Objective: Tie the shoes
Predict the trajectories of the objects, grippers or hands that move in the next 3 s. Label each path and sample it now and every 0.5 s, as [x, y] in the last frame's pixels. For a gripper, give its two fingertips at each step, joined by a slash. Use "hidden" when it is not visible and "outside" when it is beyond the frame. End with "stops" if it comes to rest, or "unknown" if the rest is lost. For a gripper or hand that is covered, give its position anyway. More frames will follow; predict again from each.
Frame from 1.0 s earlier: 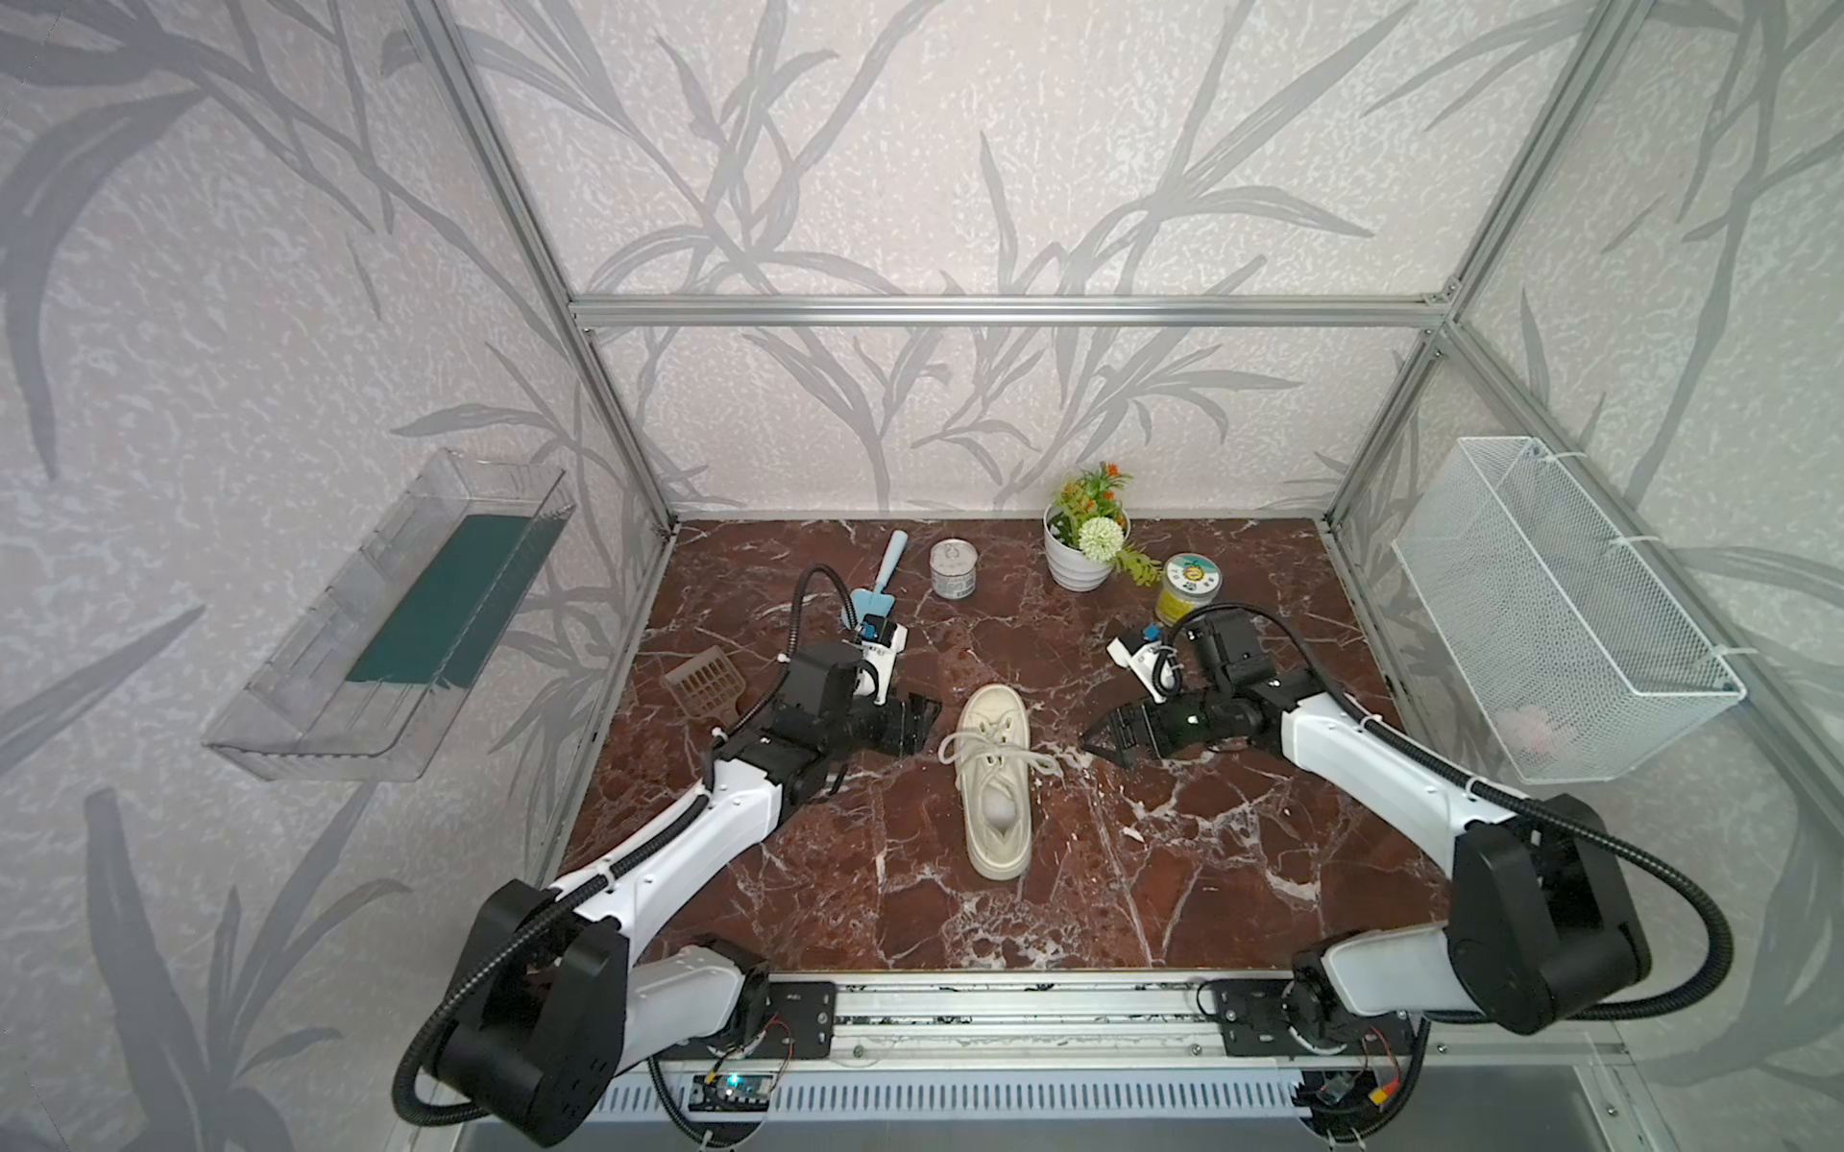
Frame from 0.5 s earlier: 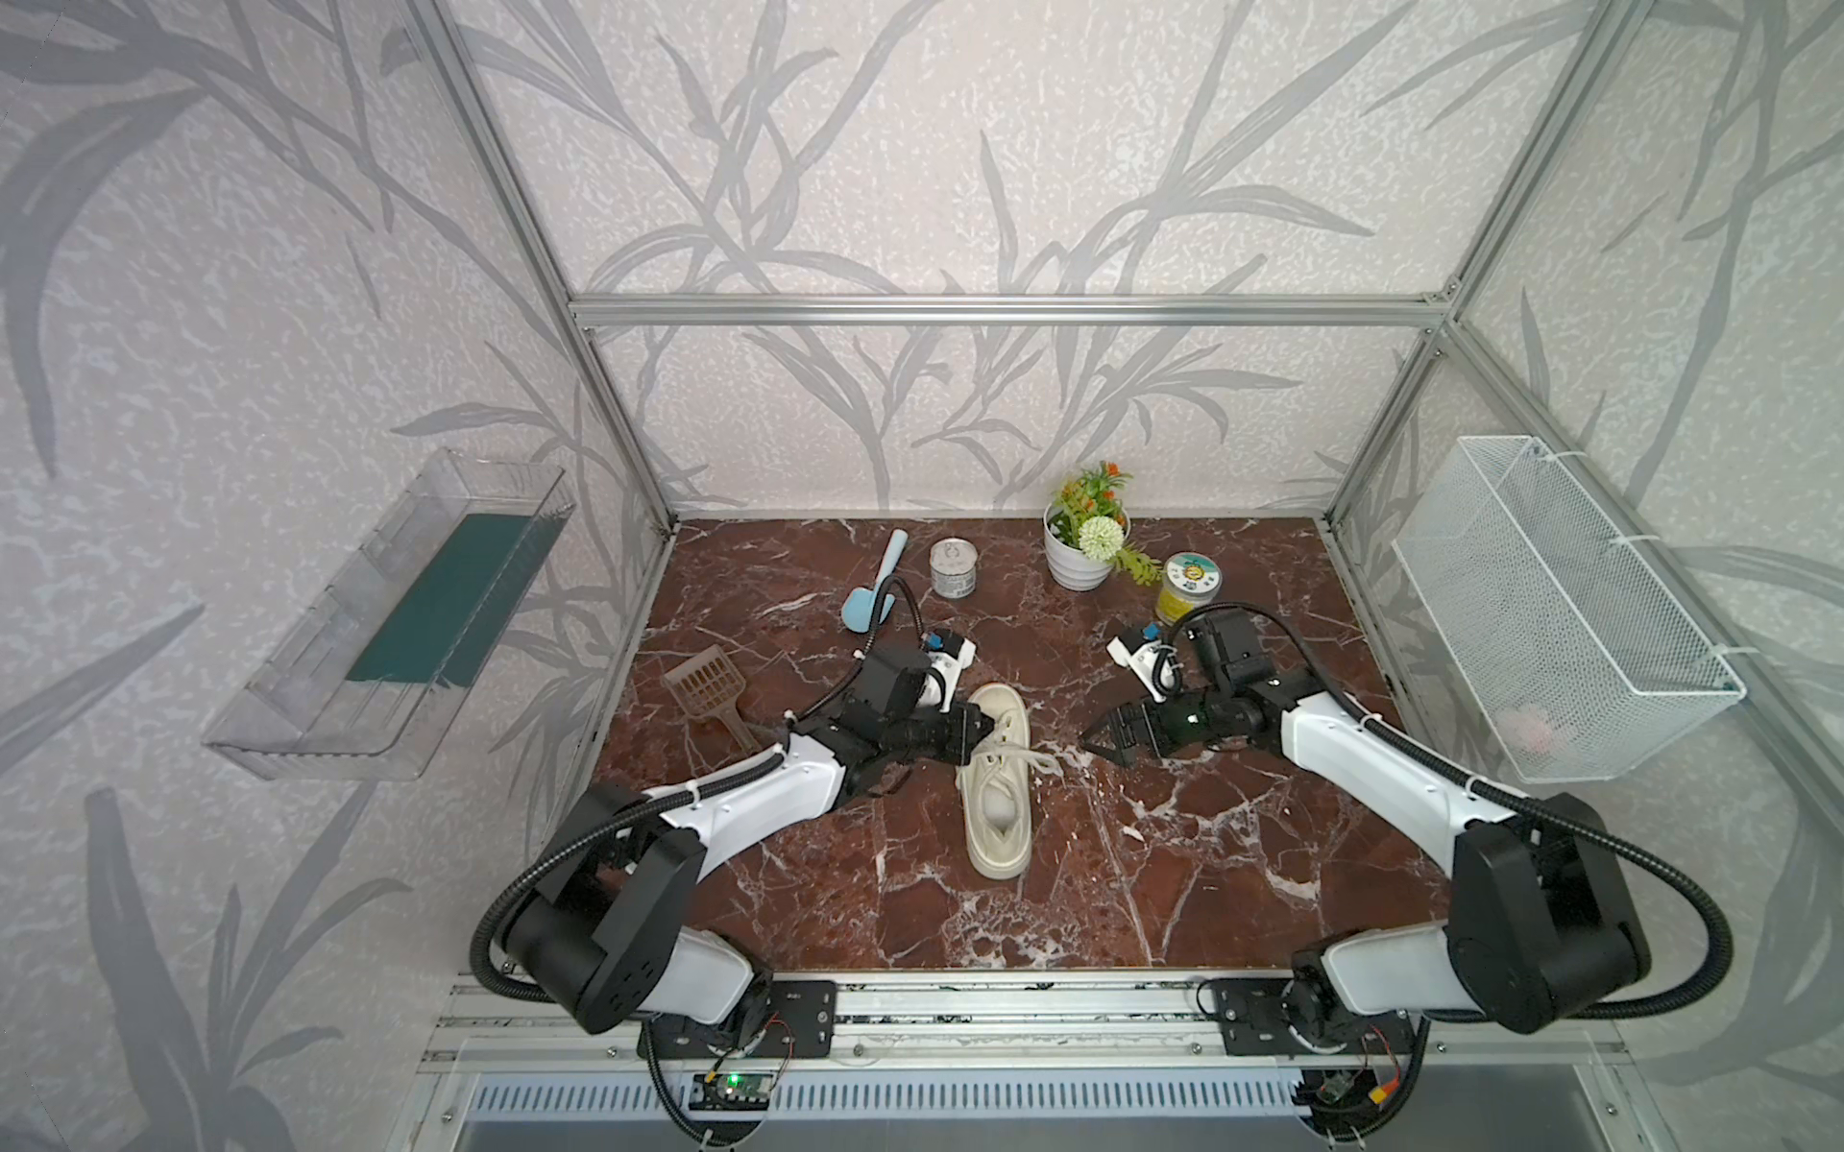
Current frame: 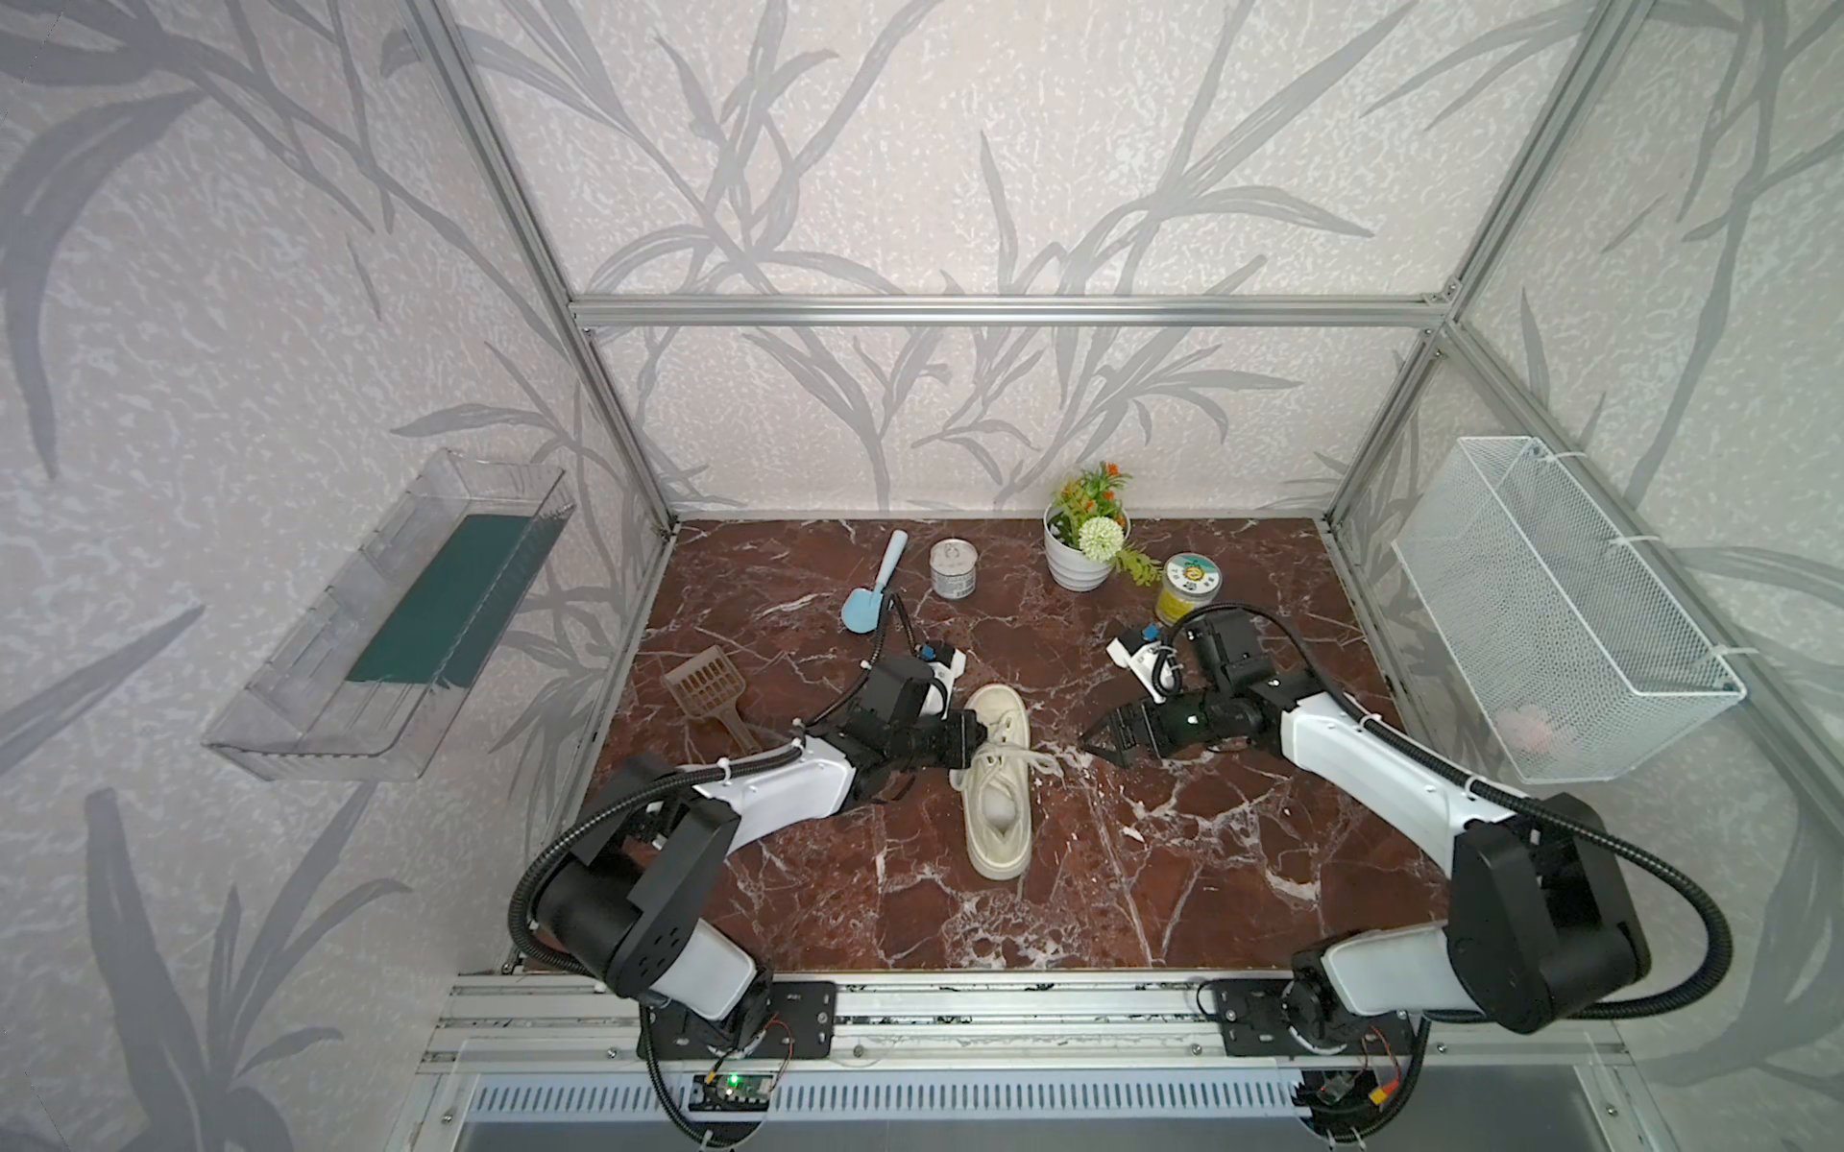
robot's left gripper: [991, 734]/[991, 734] [980, 726]/[981, 726] [825, 649]/[888, 653] [738, 663]/[808, 653] stops
robot's right gripper: [1081, 743]/[1124, 726] [1082, 744]/[1125, 726] [1125, 717]/[1186, 703] [1201, 675]/[1275, 674] [1189, 683]/[1260, 679] [1185, 672]/[1255, 667] unknown

